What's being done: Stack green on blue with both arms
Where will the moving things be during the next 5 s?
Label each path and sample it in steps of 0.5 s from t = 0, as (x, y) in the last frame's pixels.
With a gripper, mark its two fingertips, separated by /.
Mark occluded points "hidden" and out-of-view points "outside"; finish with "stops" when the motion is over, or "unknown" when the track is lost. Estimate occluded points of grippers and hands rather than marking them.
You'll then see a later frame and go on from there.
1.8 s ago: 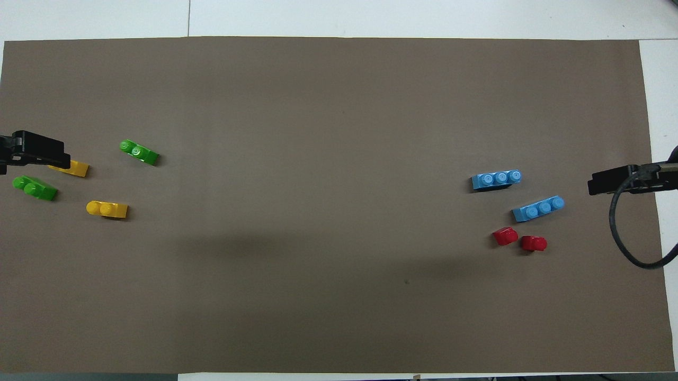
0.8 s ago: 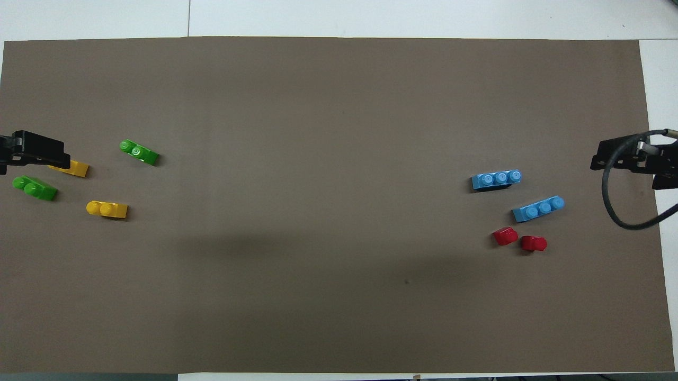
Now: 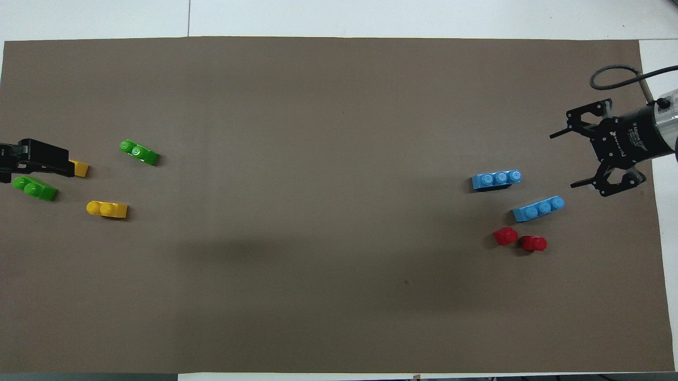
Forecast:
green brick: (140, 152) (140, 152) (140, 152) (140, 152) (140, 152) (140, 152) (140, 152) (140, 152) (140, 150) (135, 147) (153, 148)
long blue brick: (497, 180) (497, 180) (497, 180) (497, 180) (497, 180) (497, 180) (497, 179) (499, 174) (459, 149) (394, 151) (337, 171)
robot's left gripper: (66, 169)/(7, 175) (83, 170)/(28, 190) (105, 149)/(67, 184) (109, 134)/(87, 169) (114, 130)/(96, 166) (122, 125)/(110, 161) (130, 124)/(119, 160) (136, 130)/(124, 162) (135, 140)/(131, 152) (133, 136)/(128, 148) (141, 136)/(136, 151)
robot's right gripper: (574, 182)/(554, 138) (558, 177)/(547, 134) (541, 184)/(534, 143) (528, 188)/(521, 150) (523, 192)/(515, 155) (518, 190)/(510, 153) (507, 185)/(501, 158) (510, 178)/(507, 166) (492, 151)/(488, 137) (406, 159)/(401, 145) (343, 180)/(343, 165)

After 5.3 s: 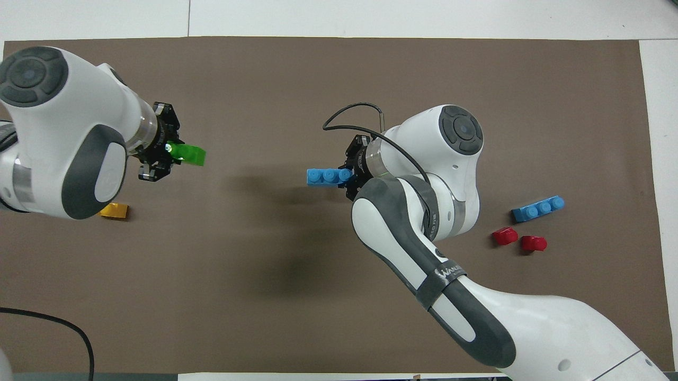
green brick: (185, 153) (245, 171) (291, 187) (304, 195) hidden hidden hidden hidden (323, 199) stops
long blue brick: (329, 177) (329, 187) (329, 196) stops
robot's left gripper: (180, 144)/(176, 159) (240, 160)/(240, 176) (287, 181)/(289, 197) (300, 188)/(301, 203) (311, 192)/(313, 206) (314, 193)/(316, 207) (314, 190)/(315, 204) (313, 188)/(315, 204) (294, 163)/(294, 203) (236, 135)/(230, 178) (176, 116)/(152, 155)
robot's right gripper: (342, 185)/(342, 170) (340, 195)/(341, 181) (341, 202)/(341, 189) (342, 206)/(342, 193) (342, 206)/(342, 193) (342, 206)/(342, 193) (341, 206)/(342, 193) (341, 206)/(342, 193) (345, 215)/(345, 184) (361, 209)/(362, 172) (424, 198)/(412, 160)

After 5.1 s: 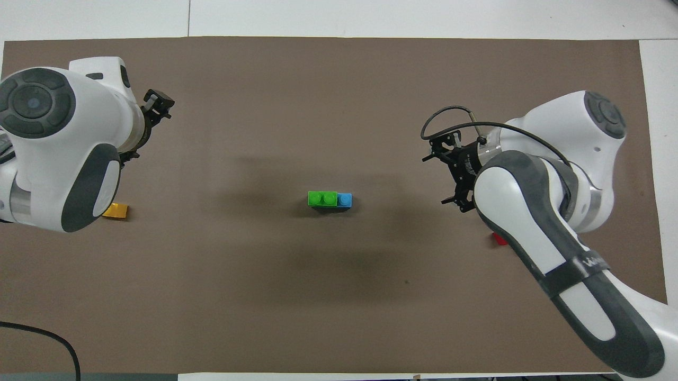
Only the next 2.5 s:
robot's left gripper: (161, 114)/(132, 150) (117, 117)/(67, 135) (89, 133)/(30, 134) (79, 155)/(20, 156) (86, 163)/(28, 165) (82, 158)/(24, 158)
robot's right gripper: (446, 199)/(428, 161) (540, 204)/(495, 182) (623, 203)/(562, 202) (635, 174)/(576, 176) (645, 161)/(585, 162) (645, 164)/(585, 164)

